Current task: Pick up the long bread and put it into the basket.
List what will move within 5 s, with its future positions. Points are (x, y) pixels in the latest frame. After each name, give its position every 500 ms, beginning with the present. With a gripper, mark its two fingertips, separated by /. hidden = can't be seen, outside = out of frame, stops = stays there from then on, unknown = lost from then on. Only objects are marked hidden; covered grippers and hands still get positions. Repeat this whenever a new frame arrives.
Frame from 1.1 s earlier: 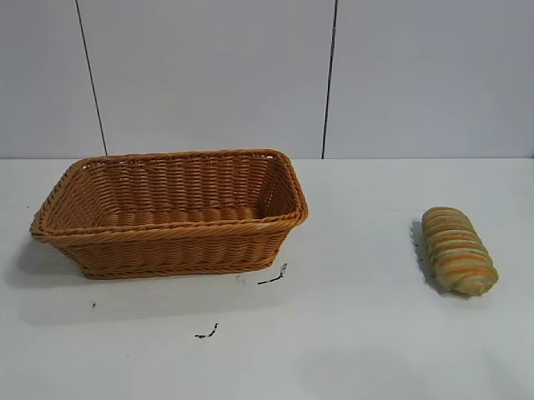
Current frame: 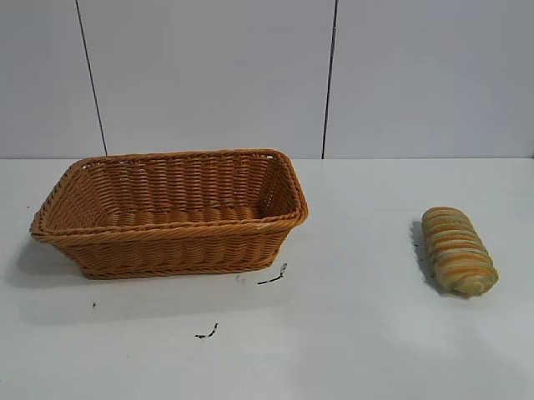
long striped bread loaf: (459, 251) (459, 251) (459, 251) (459, 251) (459, 251) (459, 251) (463, 250) (449, 223) (390, 149) (331, 76) (264, 104)
black robot gripper: outside outside (520, 175)/(532, 173) (460, 188)/(532, 186) (450, 221)/(528, 220) (431, 238)/(509, 237) (432, 253)/(494, 251) (432, 229)/(462, 224) (376, 159)/(402, 153) (319, 90)/(342, 82) (266, 122)/(278, 113)

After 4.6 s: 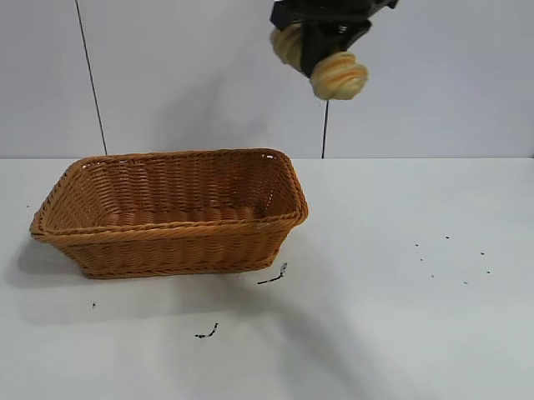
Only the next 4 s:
long striped bread loaf: (319, 61) (250, 115) (182, 169) (170, 213) stops
black robot gripper: (308, 76)/(330, 68) (255, 134)/(265, 125) (203, 192)/(200, 182) (171, 203)/(179, 190) (188, 133)/(231, 126) (308, 86)/(381, 87) (408, 73)/(486, 78) (439, 61)/(524, 67) outside

